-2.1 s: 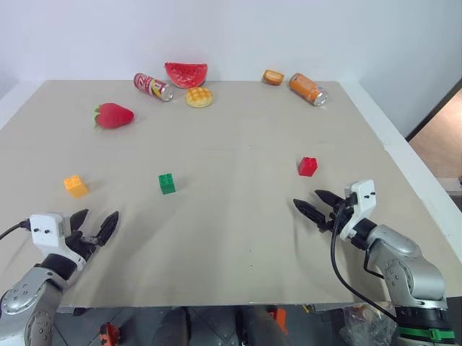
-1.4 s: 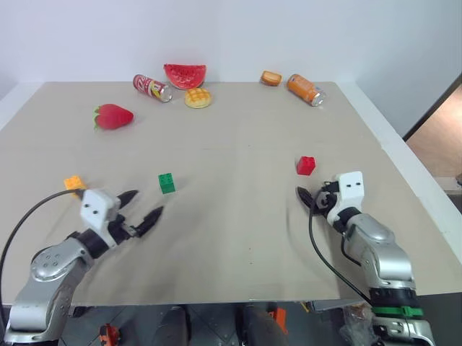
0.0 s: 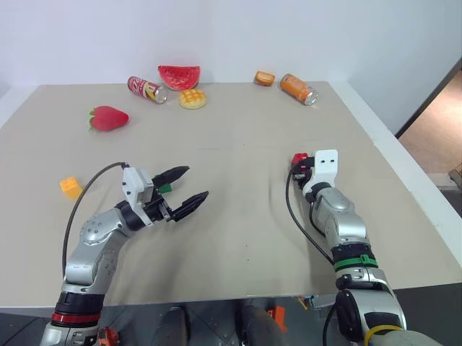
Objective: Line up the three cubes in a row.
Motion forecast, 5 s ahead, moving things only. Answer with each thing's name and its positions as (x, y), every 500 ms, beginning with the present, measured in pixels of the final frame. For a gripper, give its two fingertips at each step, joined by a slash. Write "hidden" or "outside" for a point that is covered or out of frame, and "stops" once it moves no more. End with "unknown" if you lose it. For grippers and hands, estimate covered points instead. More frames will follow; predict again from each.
red toy brick: (300, 162) (258, 188) (244, 208) (241, 213) (238, 218) (237, 217) (239, 217) stops
yellow toy brick: (72, 188) (70, 189) (70, 189) (70, 189) (69, 190) (70, 190) (73, 188) (80, 184) (82, 183) (80, 185) (78, 186)
left gripper: (190, 167)/(209, 191) (160, 186)/(178, 210) (145, 194)/(163, 216) (138, 198)/(157, 219) (131, 201)/(150, 221) (133, 201)/(152, 219) (140, 198)/(161, 212) (154, 190)/(179, 197) (163, 179)/(193, 182) (163, 179)/(187, 181) (163, 178)/(180, 181)
right gripper: (292, 167)/(308, 162) (252, 196)/(259, 185) (240, 218)/(243, 204) (238, 223)/(240, 207) (235, 228)/(238, 210) (254, 230)/(252, 206) (260, 222)/(258, 193) (242, 203)/(247, 173) stops

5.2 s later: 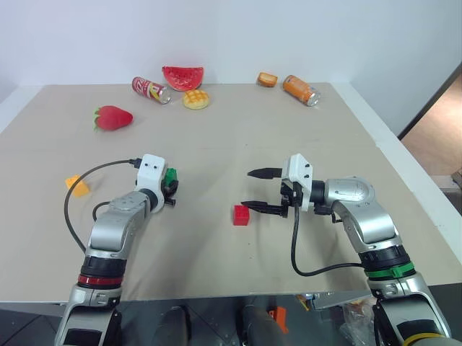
red toy brick: (241, 216) (241, 216) (241, 216) (240, 216) (239, 216) (237, 216) (235, 215) (233, 215) (230, 216) stops
green toy brick: (168, 178) (176, 184) (194, 198) (209, 211) (206, 213) (204, 214) (201, 214) (197, 215) stops
yellow toy brick: (77, 186) (76, 186) (75, 187) (74, 187) (73, 188) (71, 189) (70, 190) (66, 191) (60, 193) stops
left gripper: (163, 178)/(177, 181) (175, 184)/(187, 191) (196, 195)/(205, 207) (211, 207)/(217, 222) (209, 209)/(214, 225) (208, 206)/(212, 227) (207, 204)/(209, 230) (199, 204)/(198, 234) (159, 203)/(167, 227) (108, 196)/(137, 205) (59, 198)/(100, 199)
right gripper: (241, 203)/(247, 174) (245, 206)/(251, 177) (250, 210)/(256, 180) (261, 221)/(267, 189) (262, 221)/(268, 189) (261, 221)/(267, 189) (259, 221)/(265, 188) (258, 220)/(264, 187) (247, 204)/(255, 173) (228, 189)/(238, 159) (221, 197)/(231, 167)

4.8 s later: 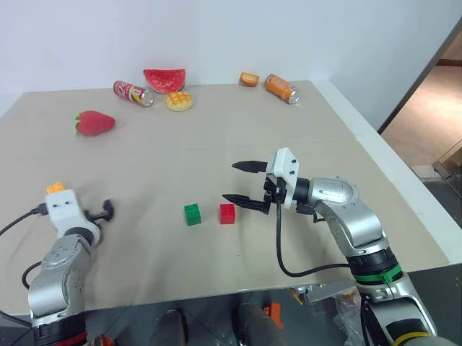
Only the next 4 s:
yellow toy brick: (59, 193) (71, 189) (85, 183) (99, 177) (134, 185) (145, 201) (157, 215) (162, 217) (161, 217)
left gripper: (66, 200)/(108, 200) (67, 195)/(102, 195) (80, 189)/(105, 189) (92, 182)/(108, 183) (129, 186)/(141, 190) (143, 199)/(151, 210) (157, 212)/(162, 226) (165, 209)/(167, 228) (156, 213)/(157, 240)
right gripper: (222, 195)/(232, 165) (220, 200)/(229, 169) (220, 204)/(227, 172) (219, 209)/(225, 176) (218, 212)/(223, 177) (220, 212)/(226, 177) stops

